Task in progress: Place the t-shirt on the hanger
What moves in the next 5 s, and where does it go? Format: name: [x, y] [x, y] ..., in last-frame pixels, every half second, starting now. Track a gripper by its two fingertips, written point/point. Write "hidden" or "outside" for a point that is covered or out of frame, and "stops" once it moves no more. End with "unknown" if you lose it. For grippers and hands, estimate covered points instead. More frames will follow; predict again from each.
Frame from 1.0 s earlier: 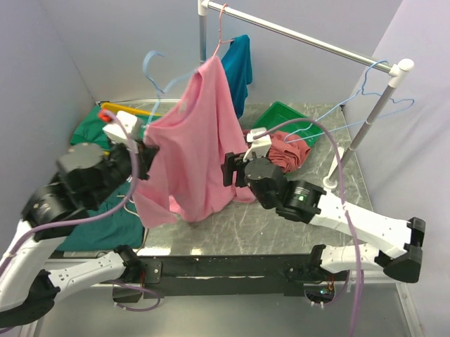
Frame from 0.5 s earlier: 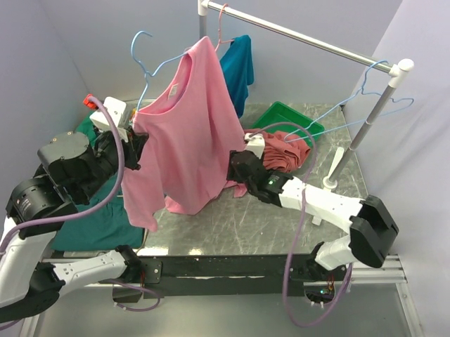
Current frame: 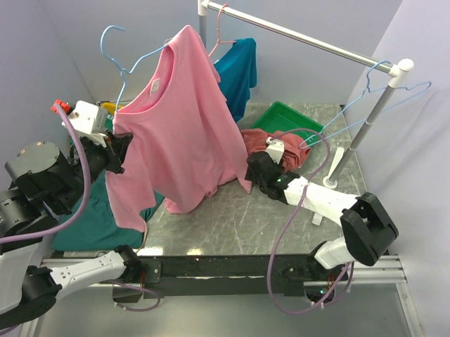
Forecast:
pink t-shirt: [176, 133] [173, 133] [173, 133] [175, 136] [198, 145] [224, 138] [232, 115] [235, 114] [231, 120] [226, 131] [241, 116]
light blue shirt hanger: [145, 70] [142, 69] [145, 71] [156, 75] [201, 88] [231, 84] [234, 55] [234, 55] [231, 58] [235, 72] [254, 55]
green plastic tray: [283, 132] [284, 135] [286, 157] [281, 183] [278, 193] stops
crumpled rust-red garment: [276, 150] [276, 151] [273, 169] [269, 190] [267, 200] stops
empty blue wire hanger: [368, 103] [375, 98] [365, 106] [366, 107] [352, 113] [350, 115] [354, 108] [366, 105] [352, 107] [358, 109] [362, 113]
teal t-shirt: [222, 100] [222, 100] [222, 100] [222, 102] [218, 103] [216, 103] [214, 103] stops
robot's left gripper: [132, 133]/[133, 133] [130, 132]/[130, 132] [127, 131]/[128, 131] [138, 133]/[138, 133] [180, 137]/[180, 137] [205, 129]/[205, 130] [209, 106]/[210, 106] [207, 108]/[207, 108] [205, 114]/[205, 115] [210, 120]/[210, 120] [229, 99]/[229, 99]
robot's right gripper: [251, 171]/[266, 174] [250, 176]/[266, 179] [245, 196]/[263, 199] [243, 224]/[261, 225] [244, 232]/[263, 233] [226, 210]/[246, 208] [177, 207]/[194, 200] [195, 174]/[212, 175] [216, 147]/[232, 153] [210, 160]/[227, 164] [190, 185]/[209, 183]

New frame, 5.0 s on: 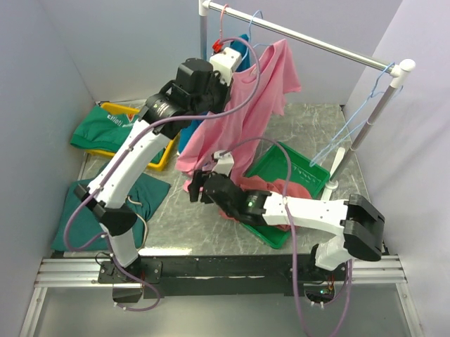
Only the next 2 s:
light blue shirt hanger: [255, 54] [257, 52] [262, 58] [262, 62] [262, 62]
robot's left gripper: [229, 97]/[229, 98] [235, 93]/[235, 93] [240, 91]/[248, 96] [215, 85]/[239, 98] [203, 162]/[224, 175]
robot's right gripper: [189, 187]/[208, 185] [186, 207]/[206, 202] [189, 213]/[209, 206] [192, 213]/[216, 205] [220, 207]/[244, 203]

